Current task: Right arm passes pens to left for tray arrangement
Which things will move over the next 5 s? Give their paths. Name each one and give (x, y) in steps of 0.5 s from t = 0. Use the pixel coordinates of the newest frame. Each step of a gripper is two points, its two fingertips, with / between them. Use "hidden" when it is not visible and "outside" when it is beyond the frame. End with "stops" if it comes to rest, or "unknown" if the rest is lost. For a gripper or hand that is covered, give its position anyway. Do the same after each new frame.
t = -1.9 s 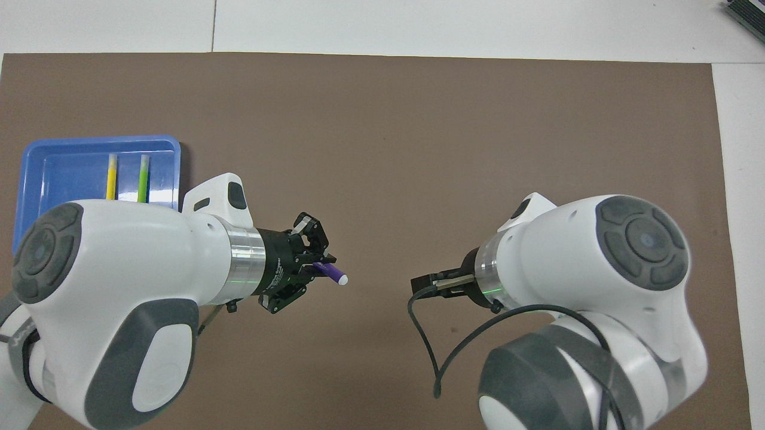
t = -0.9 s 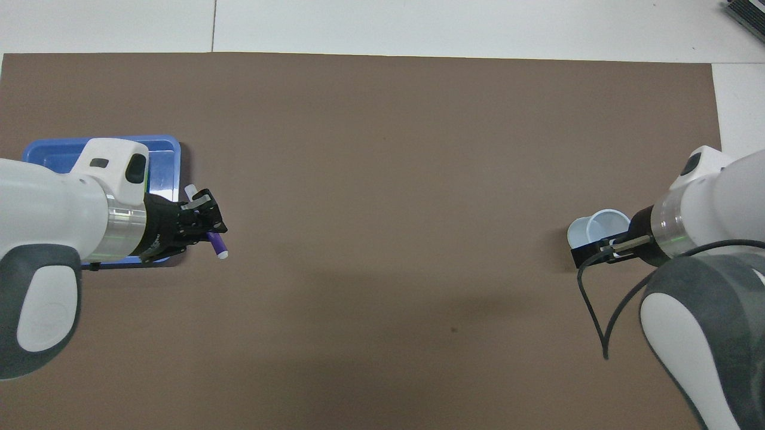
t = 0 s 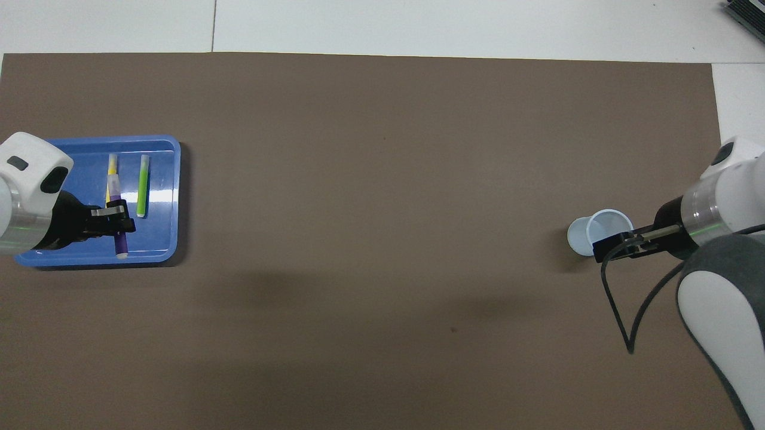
purple pen: (118, 216) (95, 217) (46, 223) (26, 227) (15, 228) (10, 222) (18, 211) (28, 204) (54, 200) (71, 199) (75, 198)
robot's left gripper: (128, 224)/(117, 227) (102, 226)/(91, 228) (55, 232)/(44, 234) (32, 237)/(20, 238) (5, 239)/outside (24, 225)/(13, 225) (29, 214)/(19, 214) (39, 211)/(30, 210) (60, 208)/(51, 208) (77, 206)/(69, 206) (81, 204)/(72, 205)
robot's right gripper: (654, 244)/(599, 255) (659, 230)/(603, 242) (666, 224)/(609, 234) (668, 223)/(612, 233) (668, 222)/(611, 232) (669, 221)/(613, 232) (670, 221)/(614, 231) (671, 221)/(614, 231) (671, 221)/(614, 231) (677, 220)/(620, 229) (682, 217)/(624, 226)

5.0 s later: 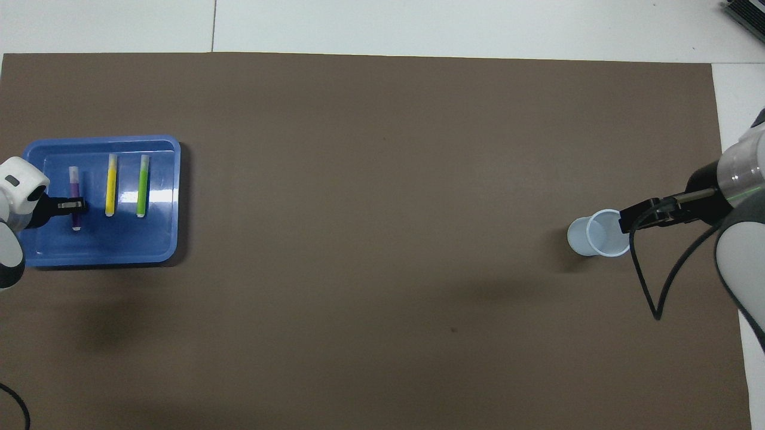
robot's left gripper: (81, 204)/(72, 205) (88, 202)/(63, 205) (93, 200)/(54, 204) (103, 198)/(64, 202) (101, 193)/(61, 197) (91, 193)/(50, 197) (69, 194)/(23, 198) (62, 189)/(11, 192) (63, 185)/(8, 185) (64, 183)/(7, 180) (72, 180)/(13, 173)

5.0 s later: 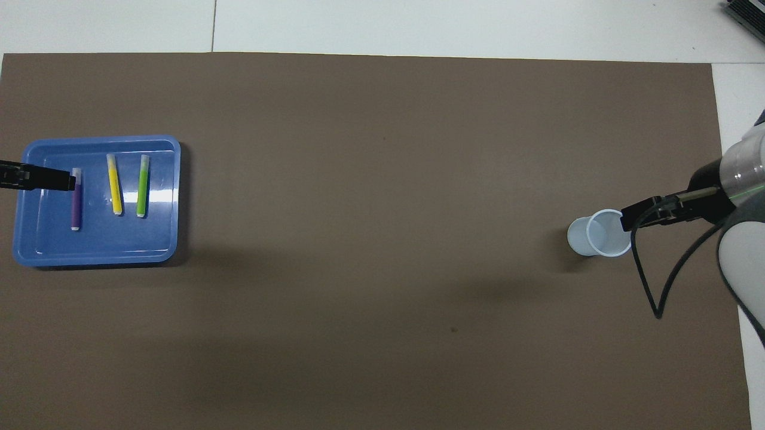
robot's left gripper: (72, 180)/(12, 174) (86, 173)/(25, 163) (99, 178)/(37, 167) (78, 191)/(13, 181) (71, 197)/(2, 188) (73, 216)/(5, 208) stops
robot's right gripper: (685, 214)/(627, 223) (686, 213)/(627, 222) (686, 213)/(627, 222) (686, 213)/(627, 222) (687, 212)/(628, 222) (687, 212)/(628, 222) (687, 212)/(628, 221) (694, 223)/(633, 233) (716, 231)/(651, 243) stops

